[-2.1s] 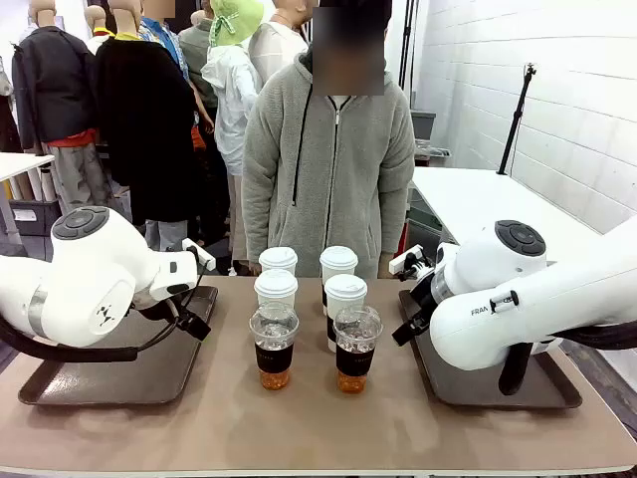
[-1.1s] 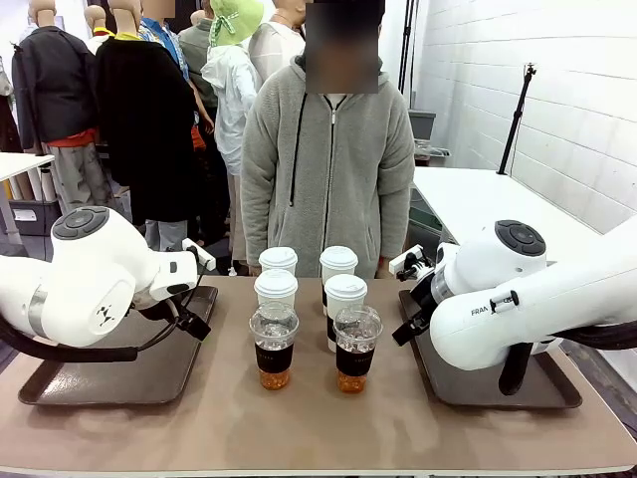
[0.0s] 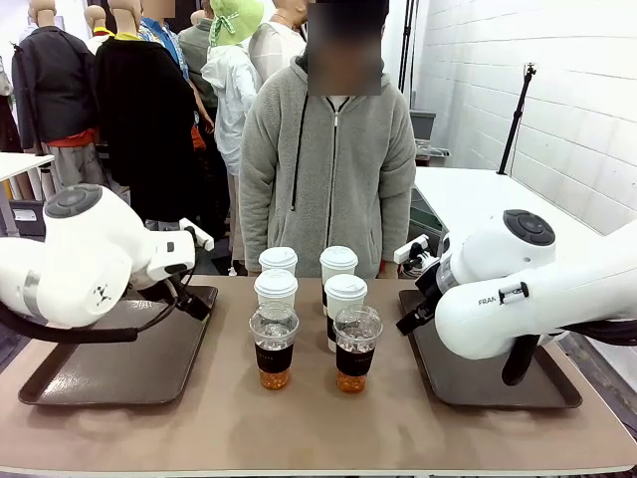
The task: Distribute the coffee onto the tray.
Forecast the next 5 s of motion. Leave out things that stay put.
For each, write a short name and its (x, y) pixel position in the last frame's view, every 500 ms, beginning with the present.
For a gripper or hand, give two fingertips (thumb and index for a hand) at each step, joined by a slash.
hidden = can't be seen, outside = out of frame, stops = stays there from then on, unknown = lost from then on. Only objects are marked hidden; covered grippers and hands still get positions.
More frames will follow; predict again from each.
white lidded paper coffee cup: (344, 314) (344, 314) (344, 314) (344, 314) (344, 314) (344, 314) (344, 314) (344, 314) (344, 314) (363, 293) (375, 265)
hand on the right: (379, 283)/(384, 291) (379, 284)/(384, 292) (379, 284)/(384, 292) (379, 284)/(384, 292) (378, 284)/(383, 292) (377, 282)/(382, 290) (378, 278)/(387, 286) (377, 249)/(390, 263) (356, 287)/(368, 308) (367, 276)/(378, 294) (373, 256)/(382, 270)
robot's left gripper: (211, 321)/(181, 301) (203, 283)/(172, 262) (200, 277)/(168, 254) (209, 270)/(182, 246) (212, 255)/(194, 231) stops
robot's right gripper: (431, 311)/(401, 329) (439, 275)/(407, 293) (439, 263)/(408, 282) (435, 255)/(406, 272) (429, 246)/(407, 261) stops

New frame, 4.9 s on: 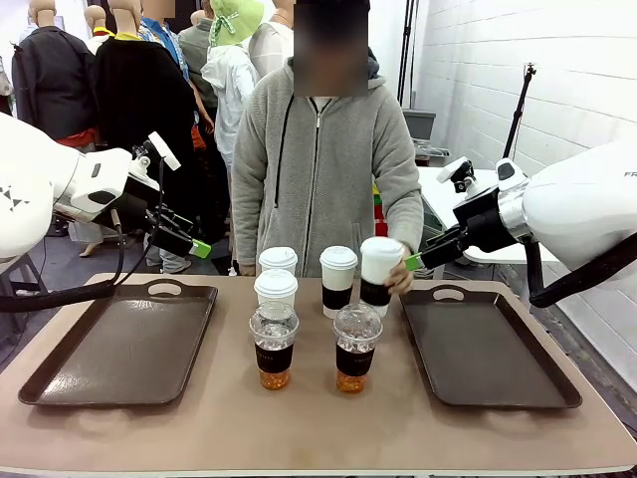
white lidded paper coffee cup: (378, 276) (363, 219) (326, 210) (295, 218) (265, 230) (178, 235) (120, 283) (97, 306) (92, 311) stops
hand on the left: (254, 281)/(249, 289) (270, 248)/(260, 256) (301, 202)/(290, 215) (304, 189)/(291, 204) (278, 202)/(259, 215) (197, 210)/(169, 212) (140, 255)/(92, 258) (120, 268)/(68, 280) (133, 271)/(93, 274) (266, 279)/(260, 286) (268, 284)/(262, 292)
hand on the right: (375, 267)/(386, 283) (364, 210)/(366, 220) (330, 197)/(324, 207) (319, 211)/(316, 222) (332, 244)/(345, 256) (371, 281)/(377, 290) (373, 279)/(379, 288) (372, 278)/(378, 286) (375, 280)/(380, 288) (385, 285)/(390, 293) (389, 288)/(394, 295)
robot's right gripper: (429, 247)/(408, 263) (425, 249)/(406, 263) (413, 247)/(398, 253) (407, 232)/(396, 243) (399, 259)/(396, 279) (400, 268)/(399, 289) (400, 268)/(400, 290) (402, 288)/(405, 312) (398, 309)/(401, 334) (397, 314)/(400, 339) (394, 317)/(398, 342)

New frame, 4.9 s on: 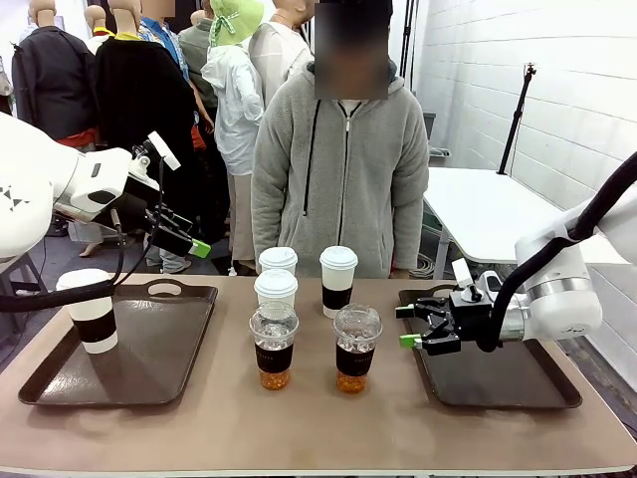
white lidded paper coffee cup: (278, 283) (278, 283) (278, 283) (278, 283) (278, 283) (278, 283) (279, 282) (278, 266) (232, 249) (157, 261) (123, 279)
clear plastic iced coffee cup: (355, 349) (355, 349) (355, 349) (355, 349) (355, 349) (355, 349) (353, 350) (368, 331) (418, 293) (436, 290) (439, 290)
hand on the left: (269, 284)/(263, 292) (266, 284)/(260, 292) (263, 285)/(258, 292) (263, 281)/(255, 289) (277, 261)/(253, 272) (291, 241)/(250, 254) (296, 249)/(262, 265) (291, 231)/(262, 250) (247, 216)/(215, 232) (175, 231)/(141, 234) (141, 252)/(96, 253)
hand on the right: (390, 288)/(395, 296) (386, 286)/(391, 294) (382, 285)/(387, 293) (378, 284)/(383, 292) (375, 283)/(380, 291) (372, 283)/(377, 291) (372, 283)/(377, 291) (373, 284)/(378, 292) stops
robot's right gripper: (396, 315)/(400, 340) (384, 326)/(389, 351) (375, 333)/(381, 357) (367, 337)/(373, 360) (359, 343)/(365, 367) (348, 345)/(355, 369) (343, 348)/(348, 366) (354, 333)/(359, 349) (412, 294)/(416, 305) (429, 291)/(432, 302) (429, 292)/(433, 303)

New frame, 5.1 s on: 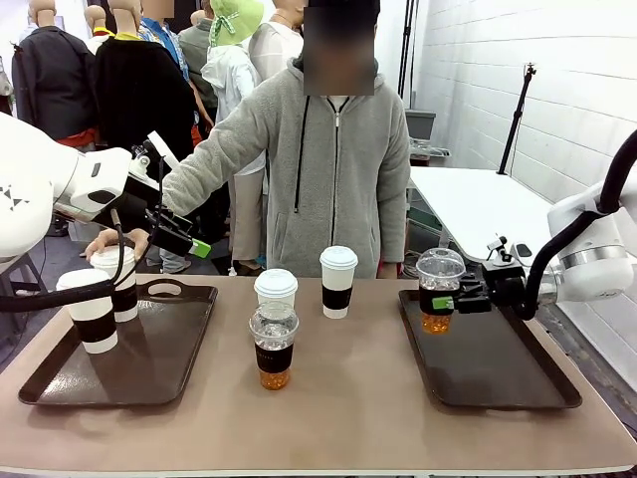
white lidded paper coffee cup: (337, 282) (337, 282) (337, 282) (337, 282) (337, 282) (337, 282) (337, 282) (337, 282) (338, 279) (332, 257) (314, 238)
hand on the left: (136, 256)/(89, 257) (171, 243)/(151, 245) (287, 267)/(278, 275) (277, 278)/(269, 285) (267, 286)/(260, 293) (270, 284)/(263, 291) (266, 284)/(259, 292) (261, 281)/(255, 290) (258, 279)/(252, 288) (270, 247)/(261, 258) (306, 209)/(292, 228)
hand on the right: (378, 283)/(383, 291) (381, 285)/(386, 293) (387, 288)/(392, 296) (390, 290)/(395, 298) (389, 291)/(394, 299) (386, 288)/(391, 296) (375, 279)/(381, 290) (356, 270)/(364, 290) (344, 266)/(351, 286) (336, 246)/(340, 264) (321, 227)/(319, 239)
robot's right gripper: (429, 293)/(433, 304) (430, 281)/(430, 291) (426, 285)/(426, 294) (427, 285)/(425, 294) (427, 285)/(426, 295) (433, 288)/(430, 300) (448, 291)/(444, 302) (460, 294)/(455, 304) stops

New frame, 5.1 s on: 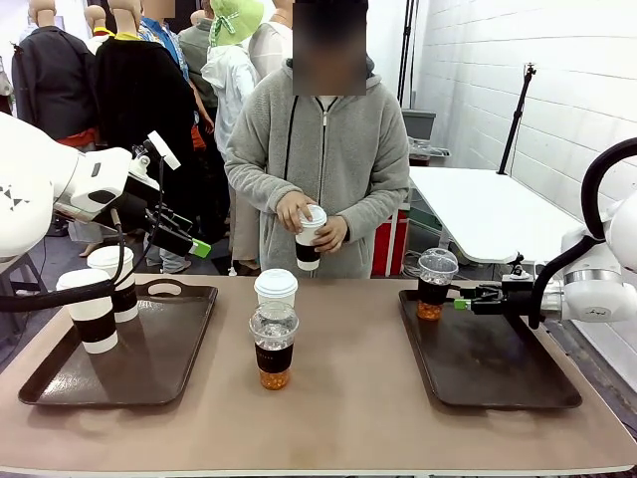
white lidded paper coffee cup: (309, 237) (260, 246) (184, 271) (145, 305) (144, 307) stops
hand on the left: (316, 204)/(300, 225) (272, 213)/(245, 228) (203, 241)/(164, 239) (181, 277)/(143, 269) (217, 276)/(190, 274) (253, 274)/(237, 279) (274, 272)/(264, 281) (271, 271)/(261, 280) (268, 270)/(258, 279) (268, 277)/(254, 287) (273, 295)/(250, 310)
hand on the right: (317, 225)/(314, 235) (322, 234)/(322, 247) (353, 258)/(358, 266) (377, 278)/(384, 285) (382, 282)/(388, 289) (386, 286)/(392, 293) (388, 288)/(393, 296) (384, 287)/(389, 295) (380, 287)/(385, 295) (378, 286)/(383, 294) (376, 283)/(381, 291)
robot's right gripper: (461, 294)/(455, 304) (465, 295)/(460, 305) (466, 303)/(466, 316) (448, 313)/(455, 329) (424, 321)/(433, 343) (405, 320)/(407, 344) (404, 320)/(405, 344) (403, 320)/(405, 344) (387, 326)/(389, 350) (369, 330)/(370, 354) (350, 333)/(350, 359)

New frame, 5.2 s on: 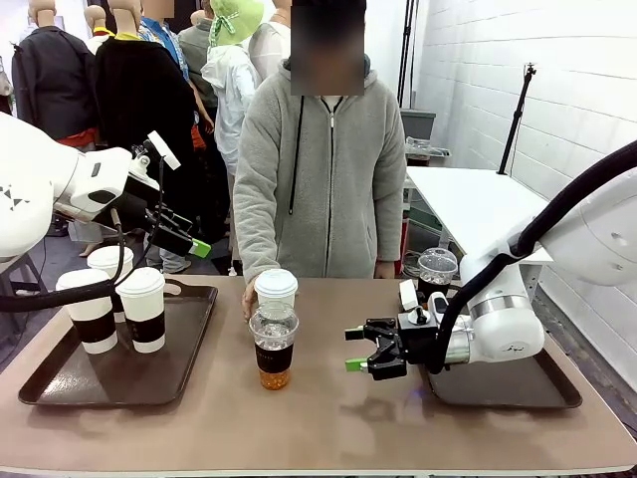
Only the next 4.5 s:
white lidded paper coffee cup: (276, 309) (282, 288) (289, 267) (254, 265) (207, 267) (168, 273) (162, 283) stops
hand on the left: (275, 302)/(248, 320) (283, 280)/(264, 297) (291, 257)/(280, 275) (261, 257)/(243, 267) (222, 261)/(193, 263) (188, 269)/(151, 263) (186, 279)/(155, 272) (245, 270)/(229, 270) (276, 277)/(268, 284) (271, 287)/(264, 294)
robot's right gripper: (345, 337)/(346, 364) (338, 340)/(339, 368) (335, 340)/(334, 366) (335, 340)/(334, 367) (333, 340)/(333, 367) (313, 346)/(312, 372) (301, 339)/(297, 363) (292, 341)/(288, 366) (285, 344)/(281, 370) (270, 344)/(267, 370)

